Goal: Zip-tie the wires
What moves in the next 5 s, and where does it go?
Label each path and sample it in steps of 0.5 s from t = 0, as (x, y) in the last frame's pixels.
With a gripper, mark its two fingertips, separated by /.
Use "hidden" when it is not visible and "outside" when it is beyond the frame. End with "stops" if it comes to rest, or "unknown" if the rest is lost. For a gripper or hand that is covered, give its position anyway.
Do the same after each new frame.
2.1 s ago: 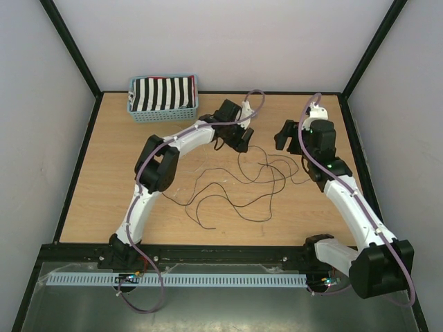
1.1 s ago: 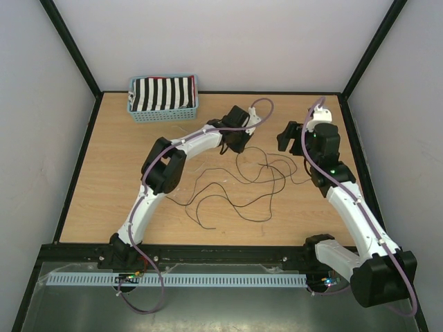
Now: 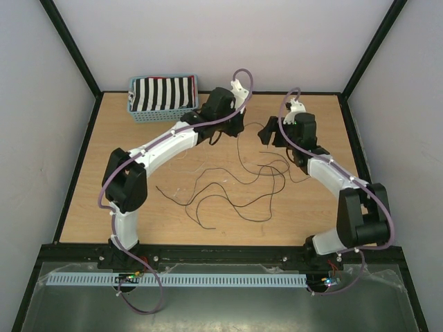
thin dark grey wire: (260, 152) (260, 153) (260, 151) (261, 163) (262, 171) (260, 172) (259, 172) (255, 173) (251, 180) (249, 182) (248, 185)
robot's left gripper: (243, 128)/(243, 128) (241, 132)/(241, 132) (232, 125)/(244, 136) (217, 145)/(225, 148) (241, 171)/(248, 166) (252, 174)/(260, 167) (259, 171)/(262, 169) (251, 169)/(251, 168) (236, 188)/(236, 188) (231, 196)/(231, 196) (230, 197)/(230, 197)
robot's right gripper: (259, 133)/(275, 133) (265, 130)/(265, 130) (265, 135)/(265, 135) (268, 153)/(268, 153) (267, 168)/(267, 168) (262, 177)/(262, 177) (257, 180)/(257, 180) (252, 181)/(262, 178) (265, 156)/(279, 155) (276, 156)/(288, 156) (274, 163)/(284, 162)

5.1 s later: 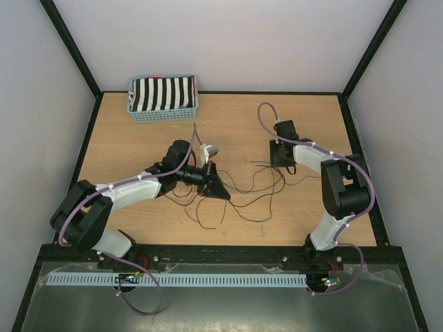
thin dark grey wire: (248, 185) (248, 185) (246, 188) (242, 185) (237, 182) stops
robot's left gripper: (230, 197)/(230, 197) (225, 201)/(225, 201) (208, 214)/(208, 214) (196, 211)/(196, 211) (178, 200)/(178, 200) (175, 197)/(175, 197) (177, 198)/(177, 198) (179, 200)/(179, 200) (181, 198)/(183, 198) (180, 196)/(186, 198) (178, 194)/(191, 199)
robot's right gripper: (274, 165)/(283, 165) (280, 165)/(280, 165) (298, 165)/(298, 165) (303, 166)/(303, 166) (300, 165)/(300, 165) (300, 165)/(300, 165) (300, 164)/(300, 164) (299, 164)/(299, 164) (292, 165)/(292, 165) (284, 163)/(291, 163) (276, 154)/(291, 155)

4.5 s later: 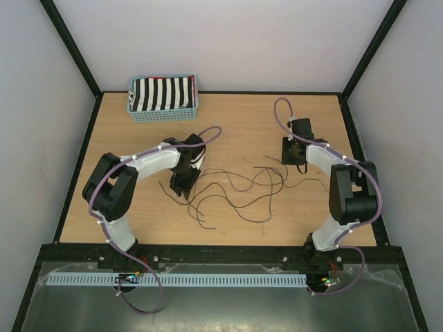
robot's left gripper: (180, 195)/(186, 198) (178, 193)/(191, 198) (164, 163)/(185, 166) (169, 141)/(186, 141) (174, 135)/(189, 132) (178, 136)/(192, 131) (179, 134)/(187, 131) (184, 133)/(184, 133) (193, 110)/(193, 110) (187, 108)/(187, 108) (178, 105)/(178, 105)
robot's right gripper: (283, 163)/(291, 163) (276, 154)/(291, 154) (276, 140)/(294, 141) (275, 139)/(293, 140) (274, 138)/(292, 139) (274, 139)/(291, 140) (274, 139)/(291, 141) (270, 139)/(286, 140) (241, 149)/(256, 148) (211, 157)/(225, 157) (210, 149)/(221, 150)

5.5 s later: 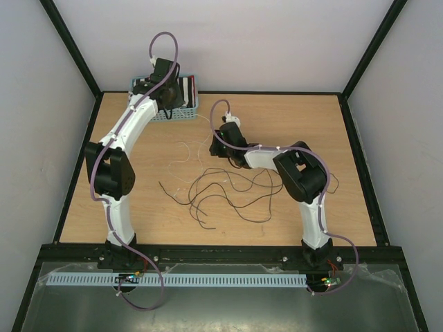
thin white wire: (192, 149) (192, 149) (194, 132) (204, 125) (234, 144) (252, 164) (256, 178) (250, 177) stops
robot's left gripper: (178, 105)/(178, 104) (177, 105)/(177, 105) (160, 98)/(160, 98) (131, 100)/(131, 100) (143, 130)/(143, 130) (162, 150)/(162, 150) (172, 171)/(172, 171) (165, 175)/(165, 175) (163, 188)/(170, 183) (161, 158)/(177, 152) (175, 158)/(191, 157)
robot's right gripper: (211, 149)/(220, 149) (214, 149)/(215, 149) (219, 139)/(219, 139) (275, 94)/(275, 94) (351, 111)/(351, 111) (390, 117)/(390, 117) (387, 137)/(387, 137) (369, 152)/(370, 152) (356, 145)/(367, 152) (307, 134)/(320, 140) (298, 145)/(310, 151)

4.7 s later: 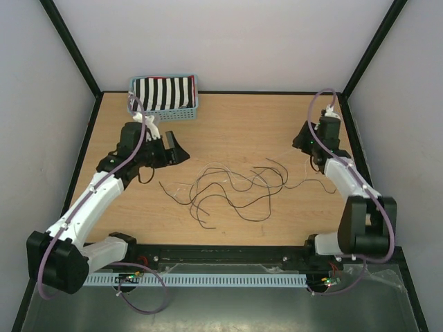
white zip tie: (289, 151) (289, 151) (289, 151) (289, 151) (289, 151) (287, 150) (279, 135) (269, 114) (256, 144) (248, 174) (246, 173)
robot's left gripper: (172, 158)/(188, 155) (175, 157)/(191, 156) (177, 157)/(193, 156) (178, 157)/(194, 157) (179, 158)/(195, 157) (180, 157)/(195, 157) (166, 148)/(180, 143) (155, 125)/(167, 122) (181, 128)/(188, 130) (204, 147)/(210, 153) (207, 144)/(214, 149)
robot's right gripper: (295, 140)/(308, 146) (300, 136)/(312, 143) (298, 139)/(309, 145) (295, 142)/(306, 147) (297, 145)/(304, 148) (298, 143)/(298, 143) (289, 119)/(289, 119) (277, 84)/(277, 84) (249, 128)/(249, 128) (248, 153)/(248, 153) (244, 147)/(244, 147)

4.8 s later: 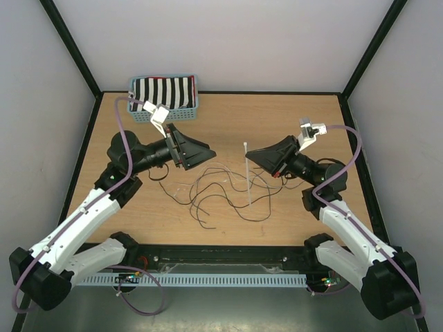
white zip tie: (248, 176) (243, 169) (240, 173) (240, 174) (241, 174) (240, 174) (243, 174) (231, 169) (219, 164) (216, 171) (216, 182)
robot's left gripper: (209, 145)/(215, 151) (203, 142)/(211, 145) (207, 142)/(215, 143) (222, 146)/(231, 146) (229, 143)/(239, 144) (232, 143)/(240, 144) (231, 144)/(234, 144) (232, 145)/(232, 145) (208, 136)/(208, 136) (207, 148)/(207, 148) (210, 155)/(210, 155)
robot's right gripper: (246, 153)/(246, 153) (240, 144)/(240, 144) (236, 149)/(236, 149) (235, 150)/(235, 150) (233, 150)/(233, 150) (234, 150)/(234, 150) (235, 150)/(235, 150) (233, 150)/(233, 150) (230, 158)/(245, 147) (213, 170)/(225, 153) (212, 170)/(213, 168)

